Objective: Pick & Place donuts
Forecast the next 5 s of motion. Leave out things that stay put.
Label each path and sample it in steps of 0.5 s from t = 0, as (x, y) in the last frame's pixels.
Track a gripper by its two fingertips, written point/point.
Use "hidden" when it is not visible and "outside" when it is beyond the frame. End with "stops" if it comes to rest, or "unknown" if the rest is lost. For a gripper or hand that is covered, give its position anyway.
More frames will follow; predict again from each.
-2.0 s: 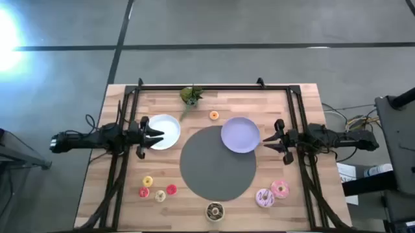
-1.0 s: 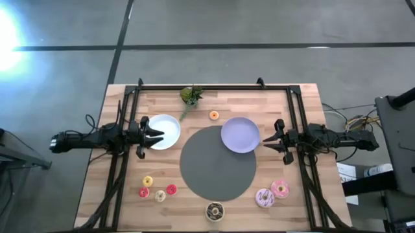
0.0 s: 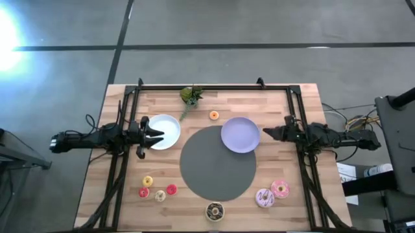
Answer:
pink sprinkled donut: (280, 189) (280, 189) (280, 189) (280, 189) hidden hidden hidden hidden hidden (252, 141) (252, 141)
robot's right gripper: (264, 129)/(263, 130) (263, 155)/(264, 154) (276, 174)/(277, 168) (283, 186)/(282, 177) (281, 188)/(280, 178) (278, 183)/(278, 182) (258, 145)/(258, 145) (249, 140)/(250, 139) (256, 139)/(260, 134) (252, 142)/(256, 137) (257, 140)/(262, 134)

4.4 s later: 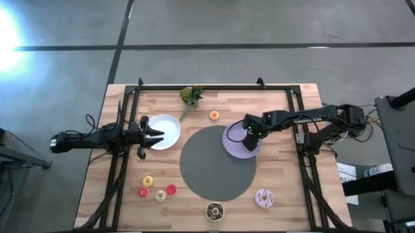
lavender drizzled donut: (264, 198) (264, 198) (264, 198) (264, 198) hidden hidden hidden (236, 130) (239, 131) stops
robot's right gripper: (249, 139)/(253, 134) (255, 140)/(260, 135) (267, 174)/(266, 166) (267, 195)/(266, 186) (264, 198)/(263, 187) (263, 192)/(263, 189) (244, 142)/(245, 141) (237, 131)/(239, 129) (240, 131)/(243, 125) (236, 161)/(235, 153) (221, 186)/(220, 177)

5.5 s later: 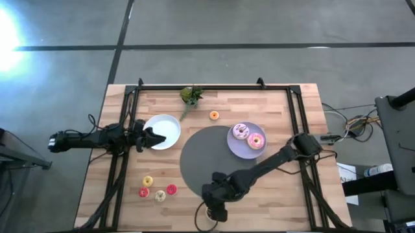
chocolate donut: (215, 212) (215, 212) (215, 212) (215, 212) hidden hidden hidden hidden hidden (241, 144) (241, 144)
robot's left gripper: (165, 139)/(165, 140) (165, 139)/(165, 140) (165, 139)/(165, 140) (165, 139)/(165, 140) (165, 139)/(165, 140) (165, 137)/(165, 138) (165, 135)/(165, 136) (164, 126)/(164, 127) (169, 130)/(170, 131) (173, 131)/(174, 133) (173, 130)/(174, 132)
robot's right gripper: (211, 206)/(211, 197) (215, 208)/(215, 197) (215, 211)/(215, 198) (215, 211)/(214, 201) (219, 197)/(219, 195) (247, 148)/(248, 147) (245, 139)/(247, 138) (245, 137)/(250, 131) (242, 145)/(245, 138) (246, 138)/(250, 131) (214, 128)/(216, 120)

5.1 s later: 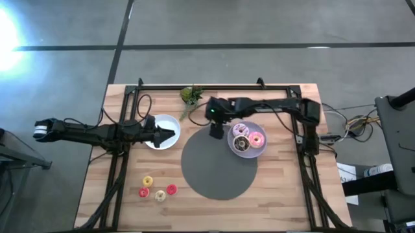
small orange donut with gray underside: hidden hidden hidden hidden hidden hidden hidden (179, 95) (175, 96) (172, 98) (169, 98)
robot's left gripper: (173, 131)/(174, 132) (173, 131)/(174, 132) (173, 131)/(173, 132) (173, 131)/(173, 132) (172, 131)/(173, 132) (172, 131)/(173, 132) (172, 131)/(173, 132) (165, 112)/(167, 114) (161, 101)/(165, 105) (162, 97)/(170, 103) (163, 94)/(170, 100)
robot's right gripper: (211, 125)/(213, 118) (211, 121)/(213, 114) (214, 122)/(215, 116) (211, 121)/(212, 115) (210, 123)/(211, 118) (213, 118)/(214, 115) (203, 119)/(203, 119) (179, 92)/(179, 92) (175, 88)/(175, 88) (174, 89)/(174, 89) (172, 94)/(172, 94)

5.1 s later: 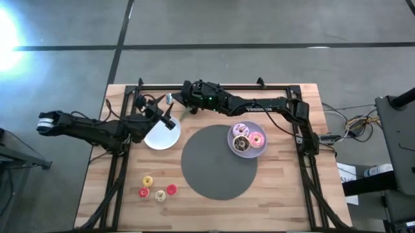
small orange donut with gray underside: (169, 98) (170, 97) (161, 104) hidden hidden hidden hidden hidden hidden hidden (165, 136)
robot's left gripper: (164, 95)/(171, 100) (167, 96)/(169, 98) (162, 105)/(162, 105) (163, 128)/(164, 128) (162, 124)/(162, 124) (166, 129)/(168, 131) (166, 127)/(169, 131) (163, 131)/(167, 135) (165, 135)/(168, 138) (163, 138)/(165, 141) (151, 167)/(152, 171)
robot's right gripper: (172, 94)/(172, 94) (173, 94)/(173, 94) (177, 92)/(180, 93) (191, 81)/(196, 81) (191, 84)/(196, 84) (191, 85)/(195, 85) (192, 85)/(196, 85) (194, 90)/(198, 89) (194, 90)/(198, 89) (195, 100)/(198, 98) (196, 101)/(199, 99)

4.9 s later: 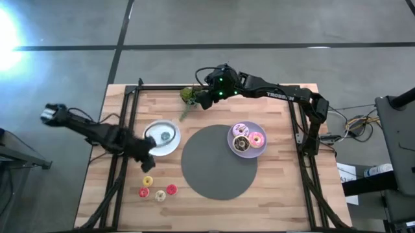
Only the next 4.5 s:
small yellow donut: (147, 181) (147, 181) (147, 181) (149, 179) (155, 173) hidden hidden (154, 140) stops
robot's left gripper: (153, 162)/(155, 166) (149, 172)/(150, 178) (148, 178)/(149, 184) (148, 177)/(150, 182) (157, 171)/(157, 171) (155, 142)/(155, 142) (153, 138)/(155, 139) (152, 139)/(155, 141) (148, 172)/(149, 177) (145, 187)/(146, 193)

